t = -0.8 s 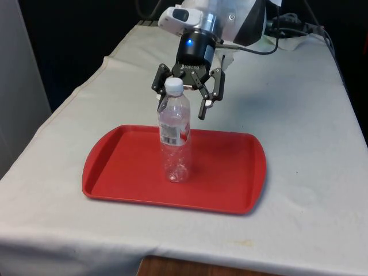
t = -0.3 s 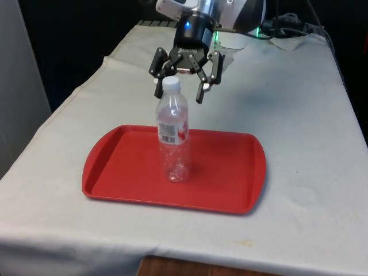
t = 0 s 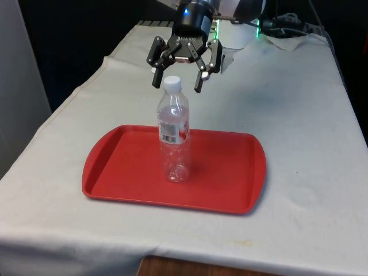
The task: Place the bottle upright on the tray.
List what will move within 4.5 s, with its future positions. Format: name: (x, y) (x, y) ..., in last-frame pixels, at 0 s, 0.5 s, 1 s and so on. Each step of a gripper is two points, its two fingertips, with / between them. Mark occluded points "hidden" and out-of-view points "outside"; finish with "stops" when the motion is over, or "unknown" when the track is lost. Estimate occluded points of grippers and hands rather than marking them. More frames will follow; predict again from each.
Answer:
black two-finger gripper: (156, 87)/(197, 91) (151, 70)/(194, 74) (146, 57)/(190, 60) (142, 44)/(186, 48) (139, 41)/(183, 47) (139, 38)/(184, 44) (139, 38)/(185, 45) (140, 39)/(185, 46) (140, 38)/(186, 45) (141, 36)/(187, 42)

